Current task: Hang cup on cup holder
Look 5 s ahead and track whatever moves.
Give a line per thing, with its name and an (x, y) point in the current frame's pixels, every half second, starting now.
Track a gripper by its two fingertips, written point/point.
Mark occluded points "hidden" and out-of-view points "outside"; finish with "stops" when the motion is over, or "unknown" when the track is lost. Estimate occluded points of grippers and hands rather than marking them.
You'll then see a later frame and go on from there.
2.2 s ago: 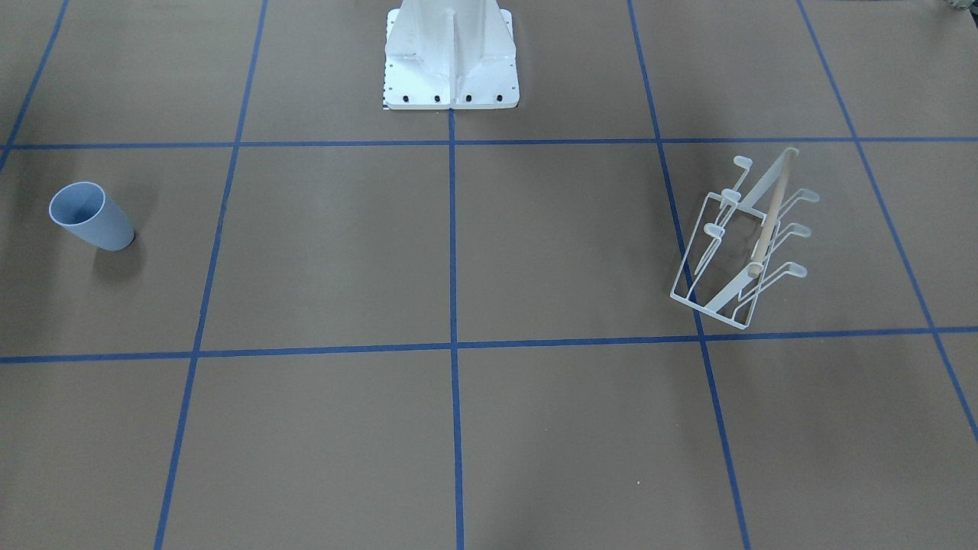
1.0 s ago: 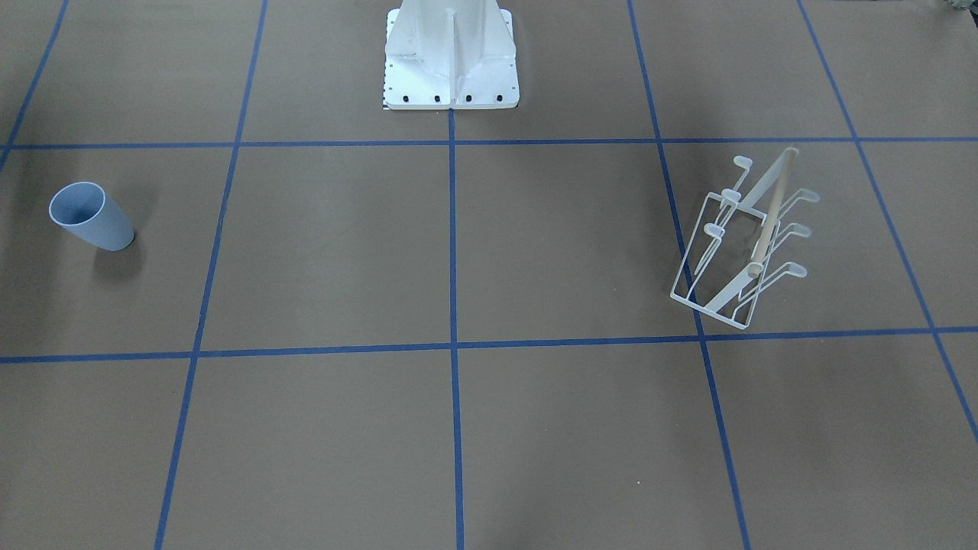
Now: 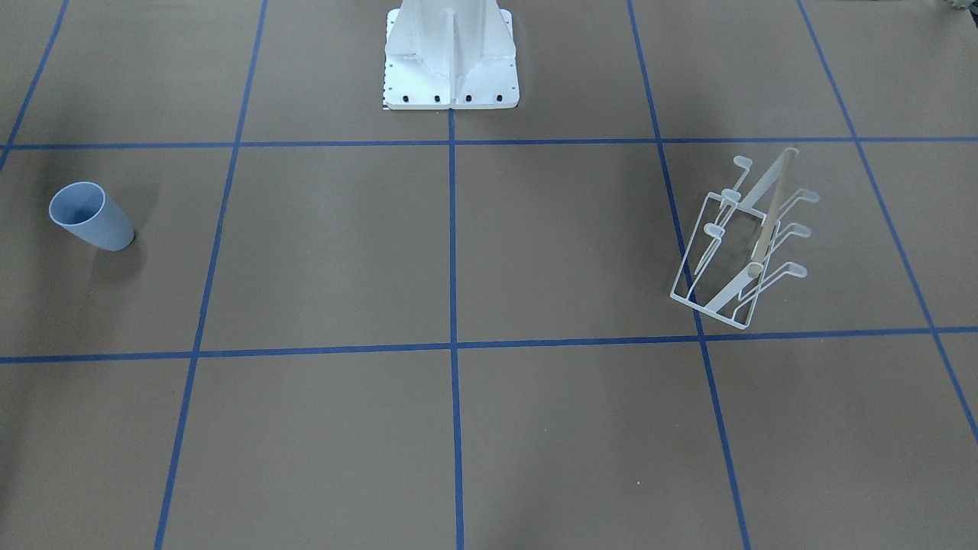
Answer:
light blue cup: (93, 217) (93, 217) (93, 217) (93, 217) (98, 211) (110, 198) (149, 184) (196, 169) (250, 143) (309, 96) (329, 56)
robot's left gripper: outside outside outside outside outside outside outside outside/(932, 182) (883, 188)/(849, 165) (755, 160)/(734, 125) (591, 108)/(576, 61)
robot's right gripper: outside (20, 207)/outside (58, 203)/(4, 228) (76, 201)/(24, 227) (75, 210)/(47, 224) (76, 207)/(73, 209) (104, 193)/(102, 195) (156, 190)/(154, 192) (207, 158)/(205, 160) (281, 107)/(280, 110) (312, 63)/(312, 66)

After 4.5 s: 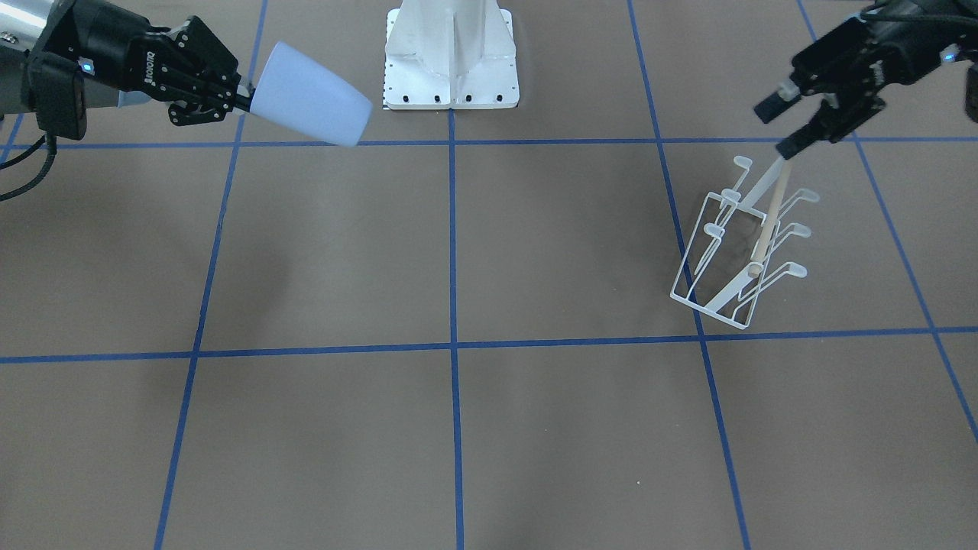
light blue cup: (310, 95) (330, 53) (350, 14) (365, 0) (372, 0) (374, 0) (375, 0) (376, 0) (377, 0) (384, 0) (410, 1)
robot's left gripper: (744, 158)/(724, 123) (585, 105)/(571, 57) (514, 65)/(506, 13) (469, 37)/outside (452, 23)/outside (432, 7)/outside outside outside outside outside outside
robot's right gripper: (283, 105)/(282, 107) (313, 60)/(313, 63) (333, 24)/(334, 28) (351, 11)/(352, 15) (358, 6)/(359, 9) (359, 4)/(360, 8) (361, 3)/(361, 6) (361, 2)/(362, 6) outside/(365, 15) outside/(353, 34) (271, 33)/(282, 103)

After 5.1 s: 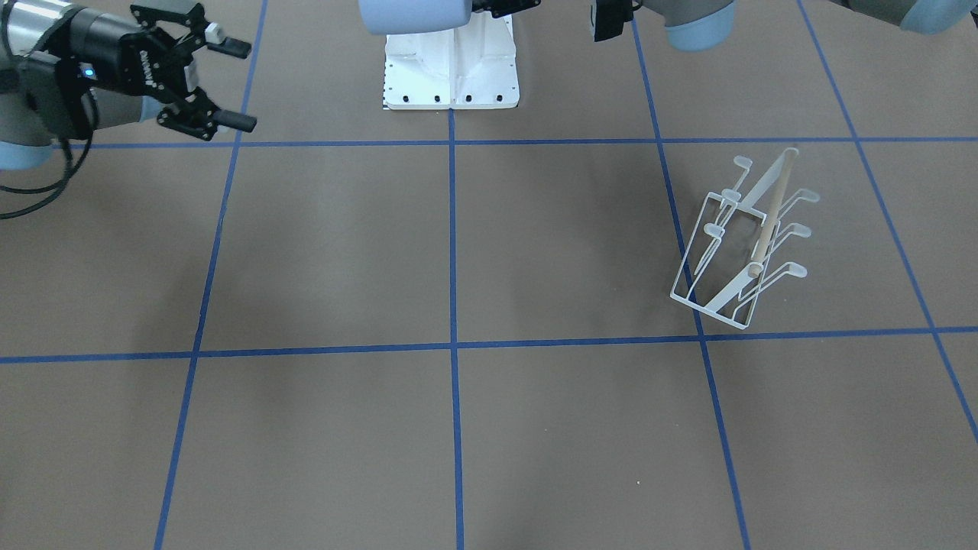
light blue cup: (414, 2) (518, 83) (607, 124) (689, 142) (719, 169) (739, 193) (736, 207) (727, 215) (719, 223) (707, 233) (694, 244)
robot's left gripper: (441, 9)/outside (531, 91)/(505, 67) (647, 133)/(611, 118) (720, 137)/(674, 131) (749, 161)/(697, 162) (771, 186)/(718, 189) (764, 198)/(712, 202) (751, 204)/(702, 208) (742, 217)/(693, 221) (746, 221)/(690, 226) (788, 204)/(719, 207)
robot's right gripper: (252, 56)/(259, 124) (104, 212)/(76, 261) outside outside outside outside outside outside outside outside outside

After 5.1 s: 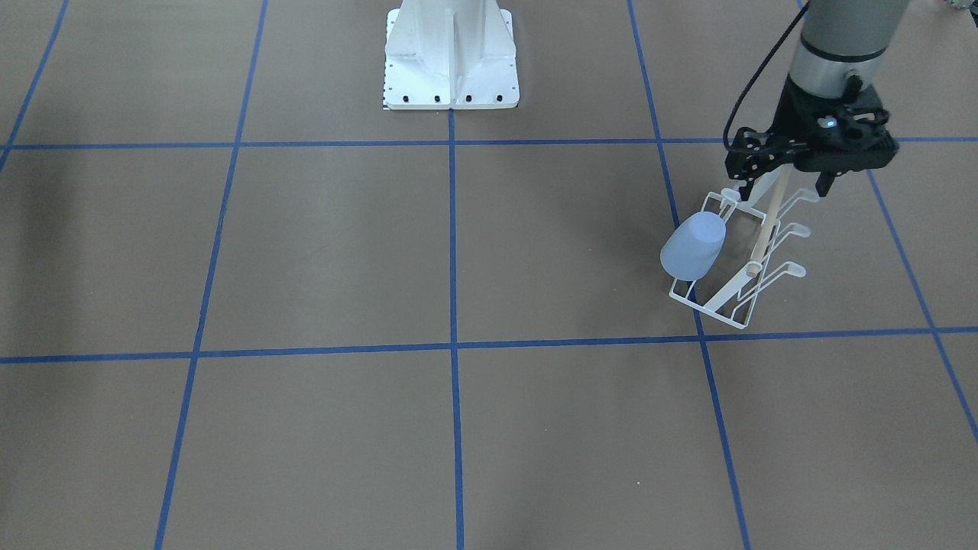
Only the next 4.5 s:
robot's left gripper: (803, 201)/(733, 203) outside/(910, 193) outside outside outside stops

